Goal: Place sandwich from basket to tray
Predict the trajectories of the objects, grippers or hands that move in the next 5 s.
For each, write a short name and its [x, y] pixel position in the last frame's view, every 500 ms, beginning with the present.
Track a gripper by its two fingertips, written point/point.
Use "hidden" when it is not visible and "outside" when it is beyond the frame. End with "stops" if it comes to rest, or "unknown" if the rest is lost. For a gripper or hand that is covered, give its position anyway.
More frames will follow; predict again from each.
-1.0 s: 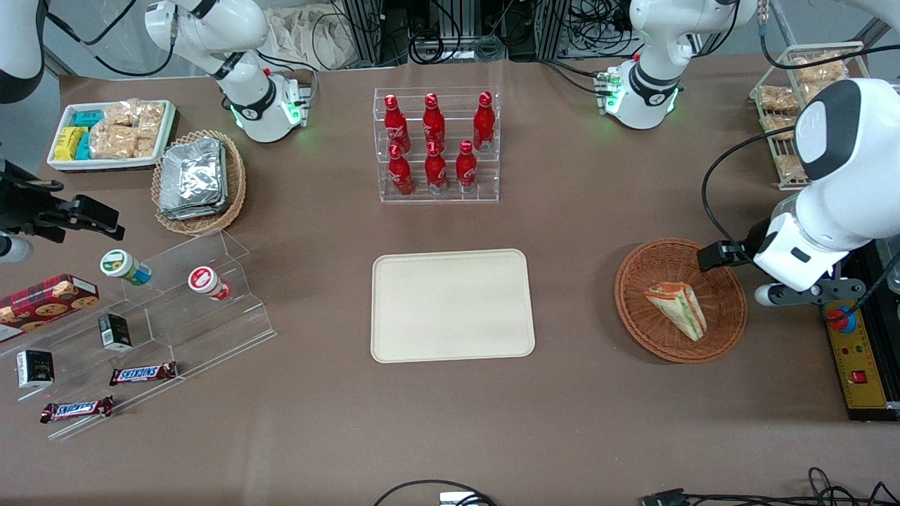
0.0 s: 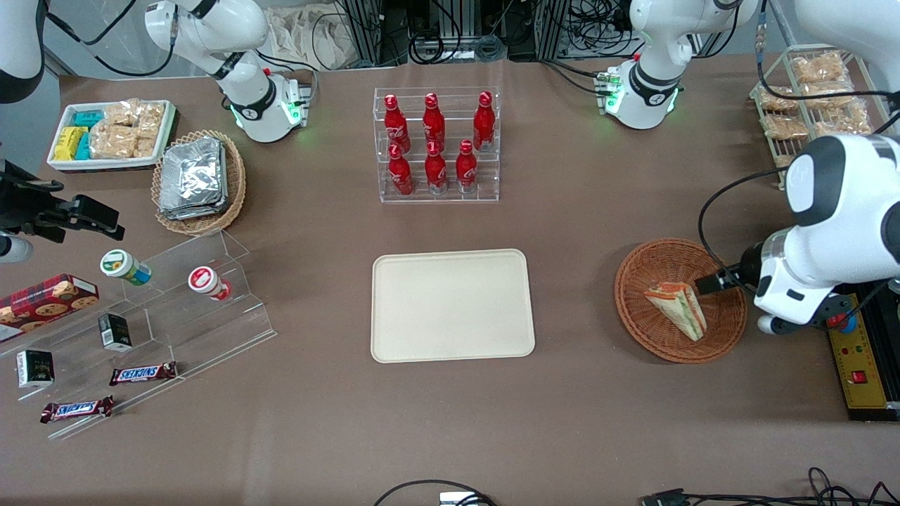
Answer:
triangular sandwich: [678, 308] [678, 308] [678, 308] [679, 305] [704, 298] [666, 290] [582, 281] hidden hidden hidden [502, 298]
gripper: [700, 285]/[743, 269] [678, 314]/[708, 288] [677, 311]/[704, 287] [674, 311]/[691, 295] [694, 303]/[704, 296] [702, 276]/[712, 274] [582, 262]/[592, 262] [512, 280]/[520, 280] [500, 291]/[508, 291] [500, 291]/[513, 292] [493, 294]/[532, 296]

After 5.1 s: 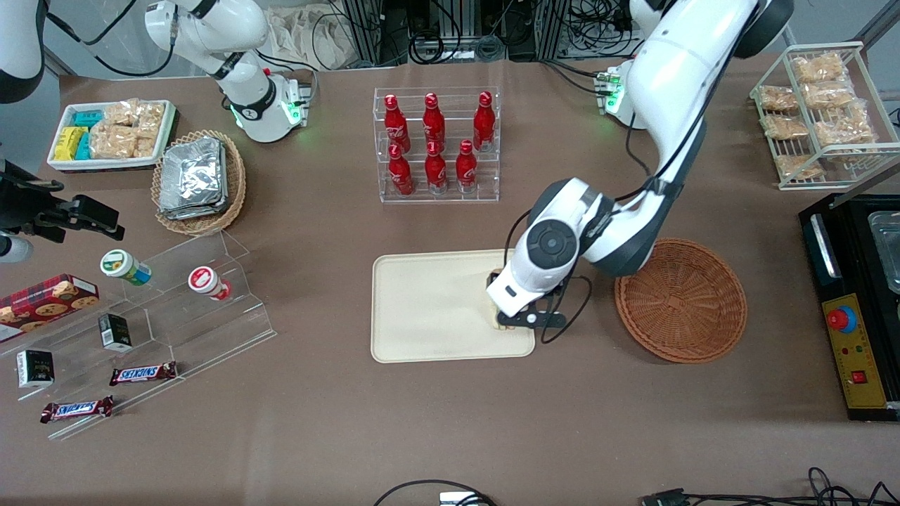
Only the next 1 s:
gripper: [502, 291]/[542, 293] [573, 235]/[619, 235] [674, 235]/[724, 229]

